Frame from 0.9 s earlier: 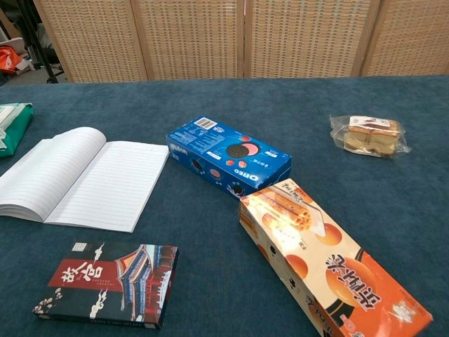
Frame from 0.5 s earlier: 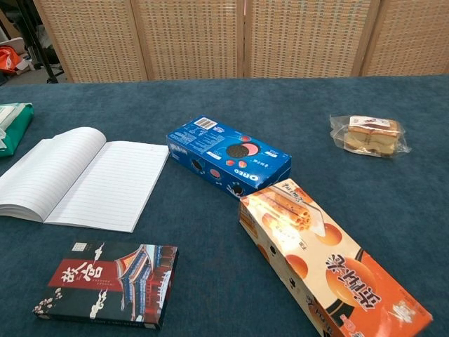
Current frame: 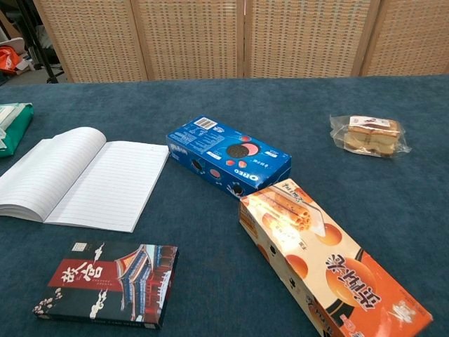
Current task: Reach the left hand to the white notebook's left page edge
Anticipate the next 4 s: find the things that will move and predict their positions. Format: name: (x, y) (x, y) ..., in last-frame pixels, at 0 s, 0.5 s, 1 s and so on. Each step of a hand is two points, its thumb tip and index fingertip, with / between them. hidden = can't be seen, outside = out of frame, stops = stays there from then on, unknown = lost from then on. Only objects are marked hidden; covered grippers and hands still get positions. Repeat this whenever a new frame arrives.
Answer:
white lined notebook: (76, 180) (76, 180) (76, 180) (76, 180) (76, 180) (76, 180) (78, 178) (81, 169) (82, 158)
left robot hand: outside outside outside (0, 212)/(26, 137) (0, 218)/(36, 142) (1, 218)/(40, 142) (5, 214)/(45, 140) (15, 200)/(51, 128) (25, 182)/(57, 105)

